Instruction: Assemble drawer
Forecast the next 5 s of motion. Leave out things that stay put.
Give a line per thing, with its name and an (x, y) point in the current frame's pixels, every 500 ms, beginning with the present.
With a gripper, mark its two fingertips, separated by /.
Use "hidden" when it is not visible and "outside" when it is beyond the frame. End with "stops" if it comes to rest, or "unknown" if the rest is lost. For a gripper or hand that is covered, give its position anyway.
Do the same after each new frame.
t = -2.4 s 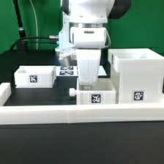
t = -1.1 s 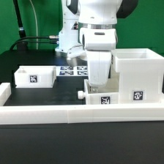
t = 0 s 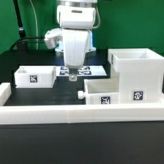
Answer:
white drawer with knob: (104, 95) (104, 95) (106, 95) (114, 94) (127, 94) (132, 94) stops
gripper: (73, 78)/(72, 69) (64, 89)/(63, 79) (69, 92)/(69, 81) (83, 92)/(84, 80) (95, 91)/(96, 79) (100, 93)/(101, 80) (86, 84)/(90, 73) (69, 72)/(75, 63) (60, 69)/(68, 60) (41, 69)/(59, 62) (41, 69)/(61, 63)

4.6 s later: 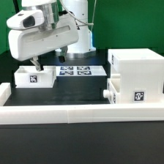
white drawer with knob: (35, 76) (35, 76) (35, 76) (35, 76) (35, 76) (36, 76) (38, 76) (40, 77) (43, 76) (49, 72) (54, 76)
gripper: (41, 69)/(60, 62) (41, 68)/(62, 63) (46, 71)/(67, 68) (44, 75)/(65, 72) (47, 76)/(69, 75) (46, 79)/(67, 77) (55, 78)/(58, 78) (56, 78)/(57, 78) (60, 75)/(61, 75) (64, 71)/(66, 71) (63, 73)/(64, 73)

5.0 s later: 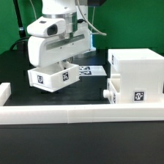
white drawer with knob: (54, 76) (59, 76) (63, 75) (66, 75) (68, 75) (70, 75) (83, 75) (84, 75) (88, 77) (92, 78) (94, 78)
gripper: (63, 73)/(64, 73) (63, 73)/(64, 72) (62, 71)/(63, 71) (63, 72)/(63, 72) (65, 73)/(65, 72) (66, 73)/(66, 72) (78, 72)/(78, 72) (79, 72)/(79, 72) (81, 73)/(81, 72) (85, 74)/(85, 73) (88, 74)/(88, 73)

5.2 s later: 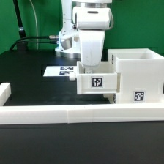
white drawer with knob: (95, 77) (97, 77) (99, 77) (99, 78) (98, 78) (98, 78) (98, 78) (96, 78) (95, 78) (96, 79) (97, 79)
gripper: (89, 74)/(89, 73) (90, 74)/(89, 74) (91, 74)/(90, 73) (91, 74)/(91, 73) (90, 74)/(90, 73) (89, 74)/(89, 74) (89, 74)/(88, 74) (87, 75)/(87, 74) (84, 75)/(84, 74) (86, 75)/(86, 75) (87, 76)/(87, 75)

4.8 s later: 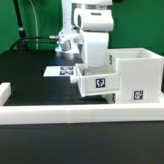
white drawer with knob: (97, 79) (96, 79) (96, 78) (98, 79) (102, 78) (104, 78) (104, 78) (100, 79) (97, 79) (97, 79) (100, 79)
gripper: (87, 76)/(87, 75) (87, 76)/(87, 75) (86, 75)/(86, 75) (87, 76)/(87, 75) (92, 75)/(92, 75) (94, 75)/(94, 75) (96, 77)/(93, 70) (80, 65)/(77, 57) (66, 64)/(64, 56) (55, 76)/(54, 66) (67, 78)/(67, 67)

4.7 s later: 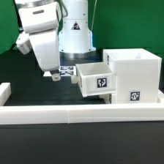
white drawer with knob: (127, 94) (129, 95) (132, 95) (133, 95) stops
white drawer with knob: (97, 79) (101, 79) (104, 79) (107, 79) (107, 79) (107, 79) (113, 78) (126, 78) (129, 78) stops
white drawer housing box: (132, 78) (135, 78) (137, 78) (138, 79) stops
gripper: (56, 77)/(56, 66) (72, 78)/(71, 66) (76, 78)/(79, 66) (76, 80)/(83, 68) (73, 77)/(76, 65) (74, 77)/(76, 64) (87, 72)/(88, 60) (101, 73)/(102, 61) (98, 76)/(99, 63) (102, 77)/(104, 63) (101, 77)/(104, 64)

